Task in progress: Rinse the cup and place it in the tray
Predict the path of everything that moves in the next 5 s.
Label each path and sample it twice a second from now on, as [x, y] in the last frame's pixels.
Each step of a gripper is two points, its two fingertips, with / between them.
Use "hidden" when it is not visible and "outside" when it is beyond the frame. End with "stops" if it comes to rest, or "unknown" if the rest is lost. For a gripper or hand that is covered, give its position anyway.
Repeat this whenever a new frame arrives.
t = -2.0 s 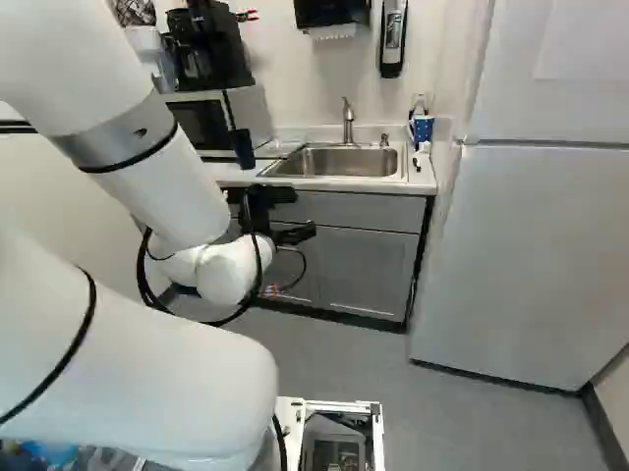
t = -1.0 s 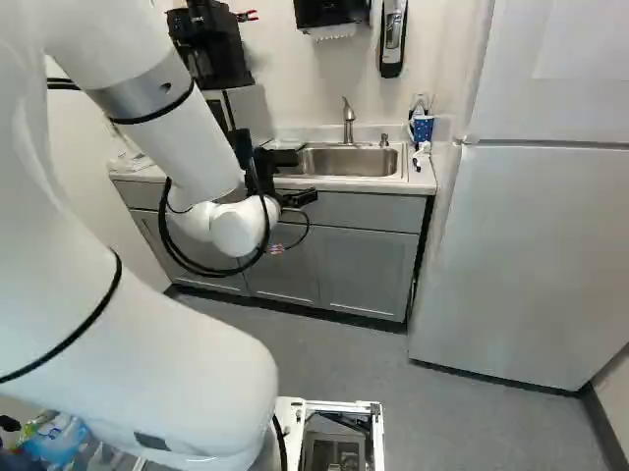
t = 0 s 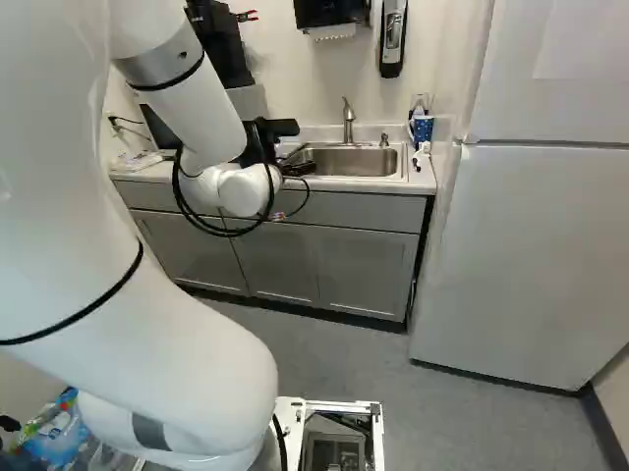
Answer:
black robot gripper: [264, 161]/[313, 164] [262, 146]/[312, 148] [261, 132]/[310, 134] [260, 122]/[308, 124] [259, 115]/[308, 117] [259, 109]/[308, 111] [259, 103]/[307, 105] [258, 95]/[306, 97] stops

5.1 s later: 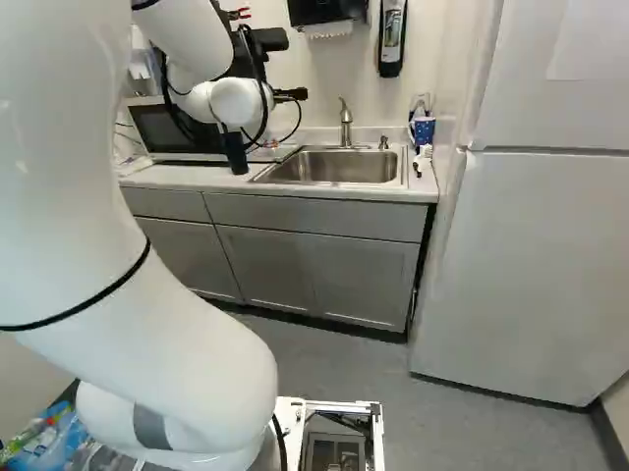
dark blue cup: [235, 153] [220, 157] [214, 160] [217, 161] stops
metal faucet handle: [344, 104] [336, 105] [337, 106] [346, 107] [355, 109] [362, 110] stops
black robot gripper: [258, 92]/[306, 93] [258, 92]/[306, 93] [258, 92]/[306, 93] [258, 92]/[306, 93] [258, 92]/[306, 93] [258, 92]/[306, 93] [258, 92]/[306, 93] [261, 92]/[308, 93] [274, 95]/[319, 97] [289, 99]/[332, 102] [303, 102]/[345, 106]

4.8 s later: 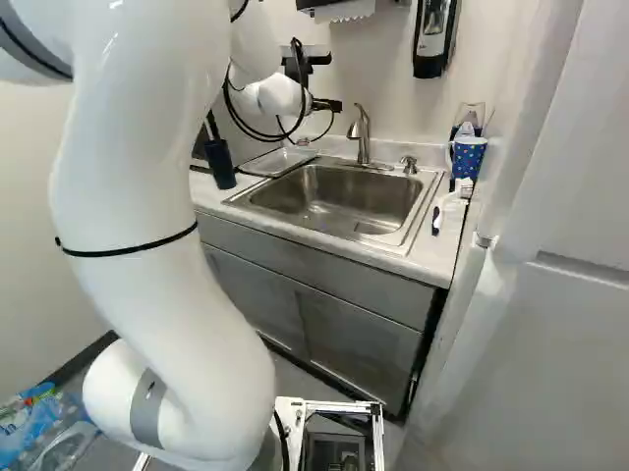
black robot gripper: [298, 102]/[340, 106] [312, 103]/[353, 107] [320, 103]/[361, 107] [323, 100]/[362, 103] [323, 97]/[363, 100] [323, 96]/[363, 99] [321, 96]/[365, 99] [321, 100]/[370, 104] [318, 112]/[372, 118] [316, 125]/[374, 132] [311, 139]/[372, 148]

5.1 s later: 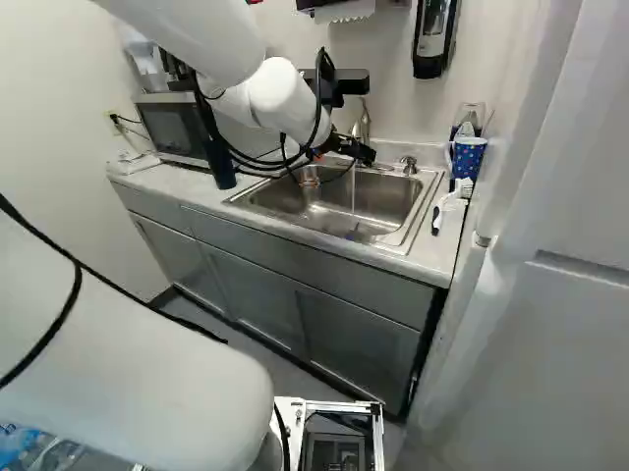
black robot gripper: [310, 142]/[371, 152] [310, 142]/[371, 152] [297, 143]/[357, 152] [281, 144]/[340, 151] [267, 144]/[323, 150] [254, 144]/[306, 150] [242, 144]/[290, 149] [228, 144]/[274, 148] [214, 143]/[258, 147] [208, 144]/[251, 148] [202, 144]/[244, 148]

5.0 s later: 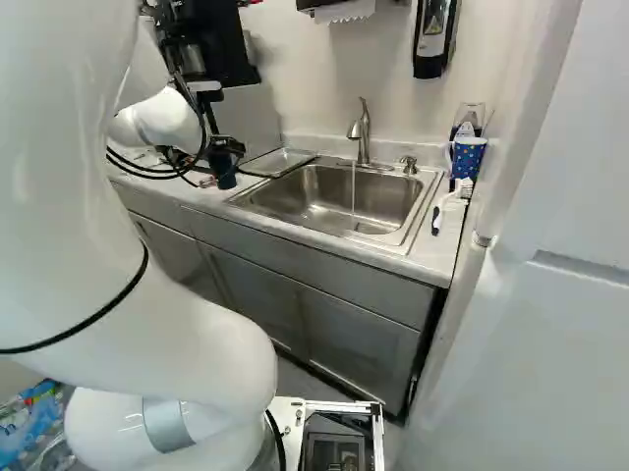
dark blue cup: [220, 164] [220, 164] [220, 164] [220, 164] [220, 164] [220, 164] [220, 164] [221, 164] [224, 160] [234, 149] [247, 142]
black robot gripper: [202, 144]/[244, 148] [202, 145]/[243, 149] [202, 146]/[242, 150] [203, 148]/[243, 151] [206, 149]/[245, 152] [208, 154]/[247, 157] [209, 156]/[246, 158] [211, 158]/[239, 158] [214, 154]/[240, 154] [223, 143]/[249, 144] [235, 136]/[262, 137]

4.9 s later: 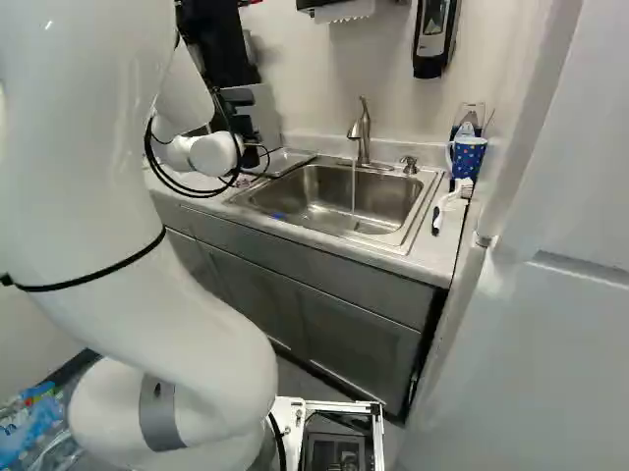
dark blue cup: [244, 142] [258, 141] [273, 142] [287, 149] [304, 159] [318, 168] [331, 172] [342, 174] [349, 175] stops
black robot gripper: [232, 136]/[259, 137] [246, 136]/[274, 137] [260, 137]/[289, 139] [274, 143]/[303, 145] [290, 153]/[319, 155] [305, 162]/[333, 165] [317, 167]/[345, 170] [328, 169]/[356, 172] [335, 170]/[364, 173] stops

